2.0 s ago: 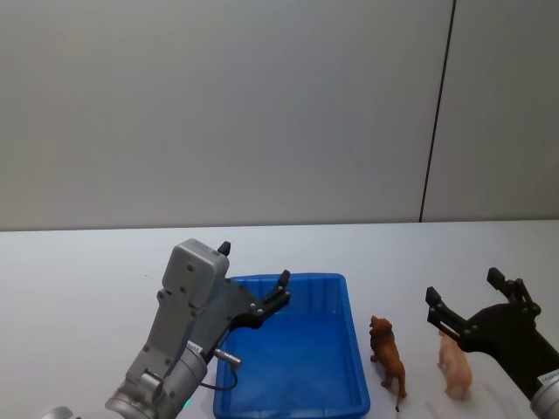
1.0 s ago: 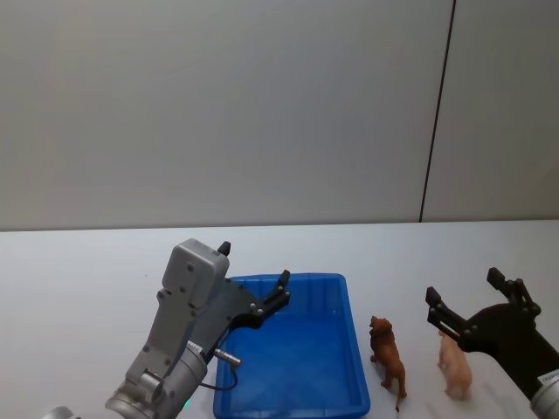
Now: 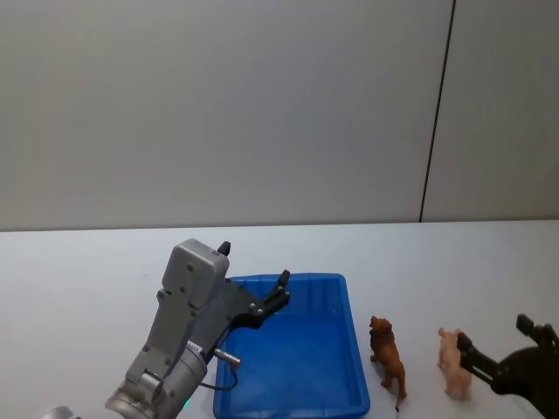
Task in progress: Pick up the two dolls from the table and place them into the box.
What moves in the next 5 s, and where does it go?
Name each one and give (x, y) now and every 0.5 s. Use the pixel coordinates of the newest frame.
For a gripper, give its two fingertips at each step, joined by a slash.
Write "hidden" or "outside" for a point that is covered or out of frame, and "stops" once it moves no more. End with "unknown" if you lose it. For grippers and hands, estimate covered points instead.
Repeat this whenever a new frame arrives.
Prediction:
pink toy pig: (454, 363) (454, 363) (454, 362) (451, 354) (448, 347) (425, 310) (369, 292) (307, 381) stops
robot's right gripper: (460, 339)/(517, 320) (451, 375)/(504, 358) (437, 388)/(488, 372) (434, 383)/(471, 373) (439, 363)/(458, 358) (415, 326)/(434, 319) (361, 311)/(379, 301) (285, 326)/(317, 305) (288, 332)/(335, 301) (338, 342)/(387, 314) (373, 360)/(423, 337)

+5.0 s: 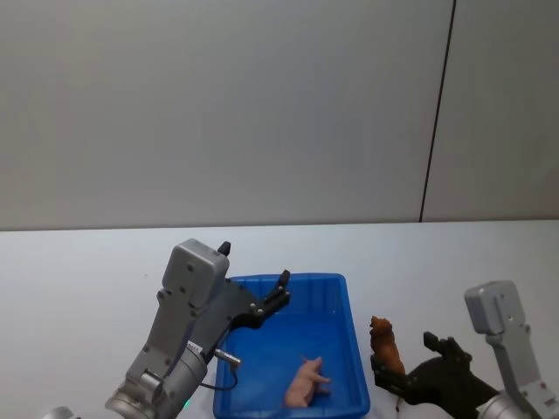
brown toy lion: (387, 355) (387, 355) (387, 355) (380, 345) (359, 313) (333, 294) (289, 327) stops
robot's left gripper: (227, 246)/(283, 273) (227, 246)/(283, 273) (227, 246)/(283, 273) (227, 246)/(283, 273) (227, 246)/(283, 273) (227, 246)/(283, 273) (227, 246)/(283, 273) (227, 246)/(283, 273) (223, 247)/(278, 275) (176, 273)/(233, 299) (128, 323)/(186, 344)
robot's right gripper: (373, 360)/(423, 337) (379, 372)/(427, 352) (370, 378)/(406, 363) (380, 367)/(396, 360) (375, 327)/(390, 320) (334, 309)/(349, 300) (304, 327)/(340, 307) (339, 335)/(387, 309) (386, 348)/(434, 323) (399, 352)/(448, 326) (403, 353)/(452, 327)

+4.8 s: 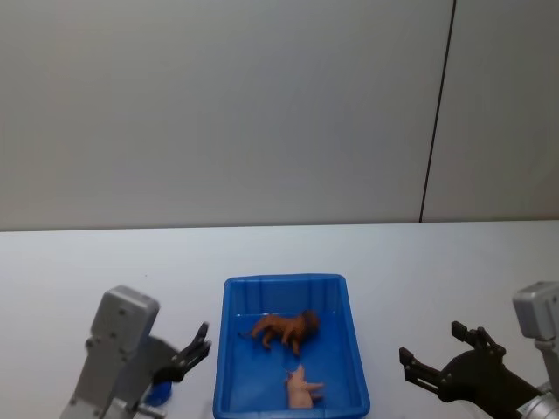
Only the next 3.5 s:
small rounded blue toy: (154, 385) (154, 385) (154, 385) (155, 385) (153, 370) (170, 344) (218, 321) (247, 306)
robot's left gripper: (144, 303)/(202, 326) (116, 344)/(173, 363) (121, 361)/(175, 379) (133, 370)/(179, 389) (139, 371)/(166, 382) (151, 322)/(174, 333) (216, 289)/(234, 300) (248, 274)/(288, 303)

